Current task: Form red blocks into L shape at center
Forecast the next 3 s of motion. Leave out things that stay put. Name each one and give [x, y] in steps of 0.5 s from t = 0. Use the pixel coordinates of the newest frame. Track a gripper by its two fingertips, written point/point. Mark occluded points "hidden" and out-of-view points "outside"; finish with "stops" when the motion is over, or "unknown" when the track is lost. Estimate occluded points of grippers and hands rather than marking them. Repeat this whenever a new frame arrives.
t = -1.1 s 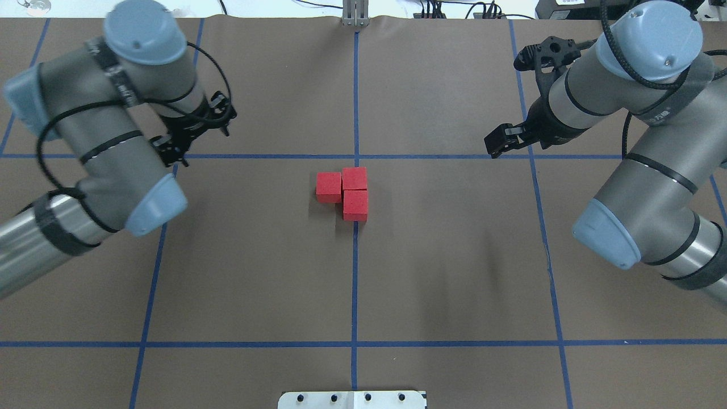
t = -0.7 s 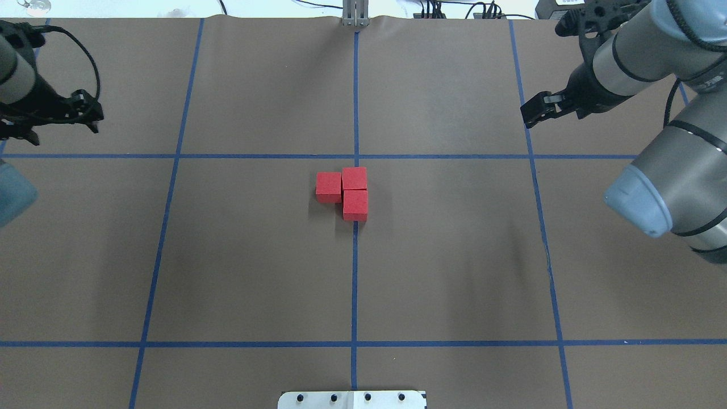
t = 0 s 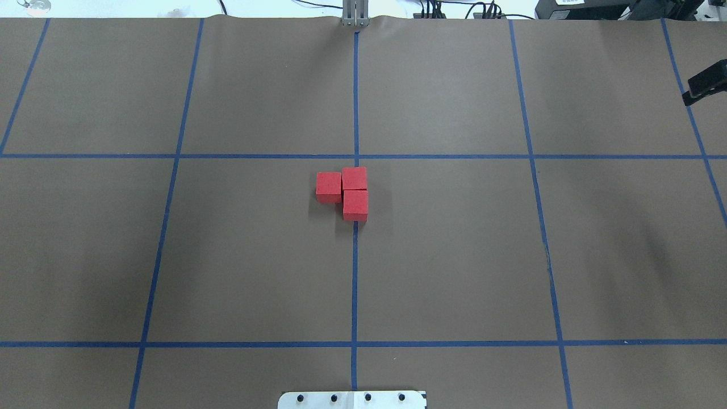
robot's right gripper: [685, 102]/outside outside outside outside outside stops

